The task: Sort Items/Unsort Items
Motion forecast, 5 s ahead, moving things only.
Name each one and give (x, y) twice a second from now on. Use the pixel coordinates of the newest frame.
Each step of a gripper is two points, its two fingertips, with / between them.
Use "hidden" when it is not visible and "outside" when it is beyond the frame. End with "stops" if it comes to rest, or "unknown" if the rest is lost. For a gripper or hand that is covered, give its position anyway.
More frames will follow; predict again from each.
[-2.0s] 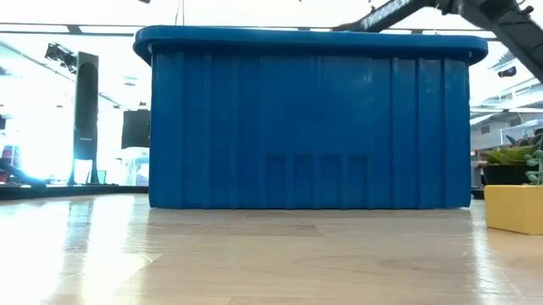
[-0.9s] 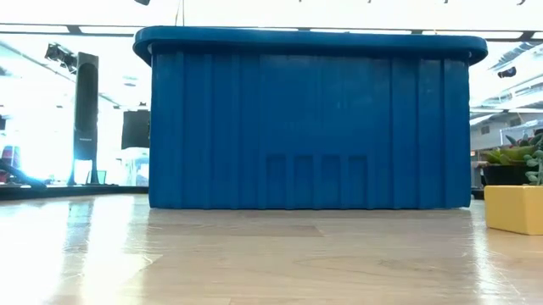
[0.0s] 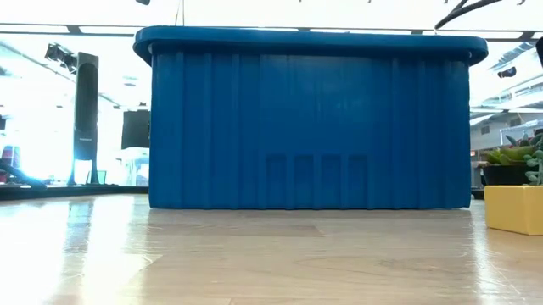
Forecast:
clear plastic bin with label: (174, 169) (174, 169) (174, 169) (174, 169) (174, 169) (174, 169) (174, 169) (174, 169) (174, 169) (174, 169) (176, 155)
left gripper: outside outside outside (180, 119)/(195, 115) (177, 131)/(192, 128) (173, 147)/(188, 145) (170, 161)/(185, 159) (170, 161)/(183, 159) (169, 162)/(179, 161) (168, 163)/(175, 162) (172, 147)/(177, 147)
right gripper: outside outside outside (440, 90)/(436, 81) (442, 91)/(437, 78) (446, 93)/(438, 73) stops

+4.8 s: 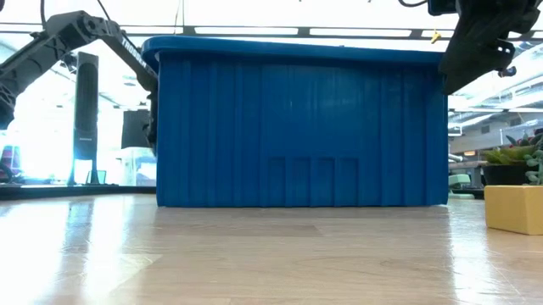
clear plastic bin with label: (174, 169) (179, 126) hidden (219, 41) (213, 18) (178, 6) (79, 27) (42, 84) (43, 109) (48, 120) (48, 120)
left gripper: (167, 164)/(172, 164) (181, 114)/(186, 114) (192, 73)/(197, 73) outside outside outside outside outside outside outside outside
right gripper: (446, 95)/(440, 71) (450, 97)/(447, 74) (461, 97)/(459, 63) (473, 94)/(468, 57) (476, 93)/(470, 56) (477, 92)/(470, 56) (475, 94)/(469, 57) (483, 89)/(475, 54) (513, 64)/(490, 36) (541, 58)/(501, 36) (541, 202)/(541, 190)

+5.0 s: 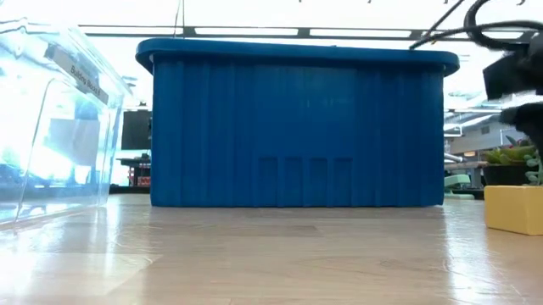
yellow block: hidden (520, 107) hidden hidden hidden hidden hidden hidden hidden (10, 173) (9, 197)
left gripper: outside outside outside outside outside outside outside outside outside (29, 27)/(2, 16) (43, 24)/(3, 7)
right gripper: (541, 202)/(541, 190) (541, 125)/(515, 114) outside outside outside outside outside outside outside (511, 90)/(494, 75) outside

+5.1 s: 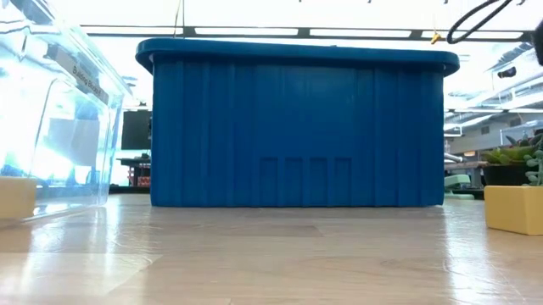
left gripper: (44, 24)/(3, 7) (44, 24)/(3, 7) outside outside outside outside outside outside (44, 31)/(14, 11) (17, 49)/(0, 44) (56, 24)/(25, 8)
right gripper: outside outside outside outside outside outside outside outside (502, 50)/(487, 45) (541, 157)/(490, 161) (541, 227)/(487, 213)

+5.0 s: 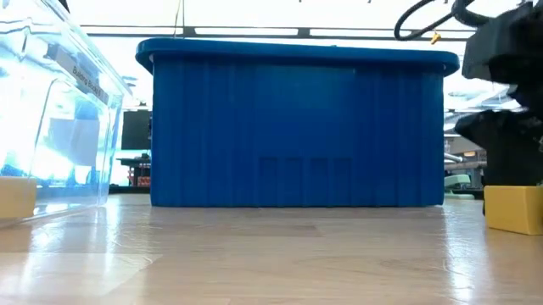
yellow block: (519, 209) (491, 101) hidden hidden hidden hidden hidden hidden (57, 193) stops
left gripper: (56, 24)/(25, 8) outside outside outside outside outside outside outside (107, 22)/(76, 0) outside outside
right gripper: (541, 227)/(487, 213) (519, 117)/(475, 105) outside outside outside outside outside outside outside (275, 11)/(297, 14) (276, 72)/(299, 76)

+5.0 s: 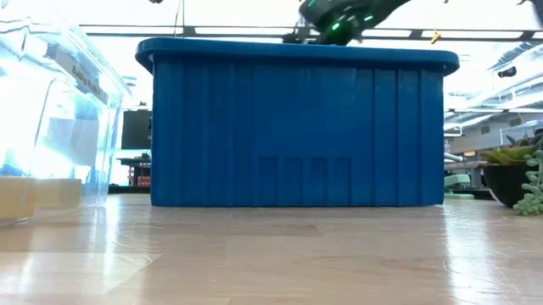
blue plastic tote: (298, 125) (298, 125) (298, 125) (298, 125) (298, 125) (298, 125) (296, 124) (299, 123) (324, 125) (331, 125) (331, 125)
yellow block: hidden hidden hidden hidden (242, 31) hidden hidden (32, 131) (14, 195) stops
right gripper: (276, 72)/(299, 76) (290, 127)/(312, 127) (292, 138)/(310, 138) (286, 103)/(302, 103) (246, 46)/(259, 43) outside outside (68, 6)/(86, 14) outside (266, 15)/(280, 10) (292, 64)/(314, 66)

